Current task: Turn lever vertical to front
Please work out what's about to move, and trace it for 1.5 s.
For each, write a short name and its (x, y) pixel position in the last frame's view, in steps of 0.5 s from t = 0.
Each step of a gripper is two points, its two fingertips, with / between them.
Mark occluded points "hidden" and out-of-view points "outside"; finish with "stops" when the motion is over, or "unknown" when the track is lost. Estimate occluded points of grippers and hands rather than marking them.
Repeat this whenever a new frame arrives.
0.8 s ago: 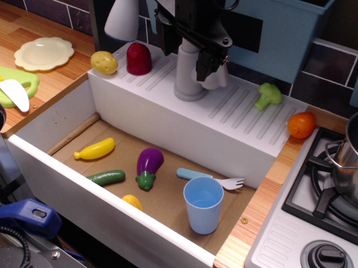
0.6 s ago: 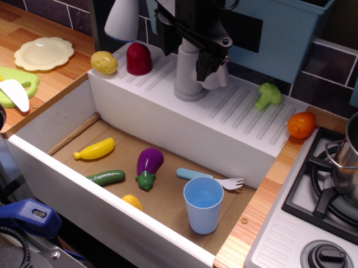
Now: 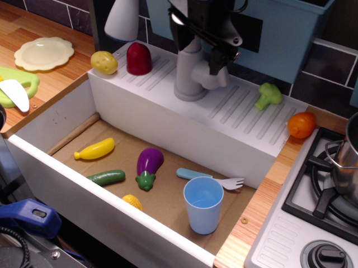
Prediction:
grey faucet lever: (216, 71) (216, 71) (214, 74) (212, 77)
black robot gripper: (181, 50)/(214, 74) (198, 45)/(228, 68) (198, 61)/(219, 76) (199, 76)/(210, 84)

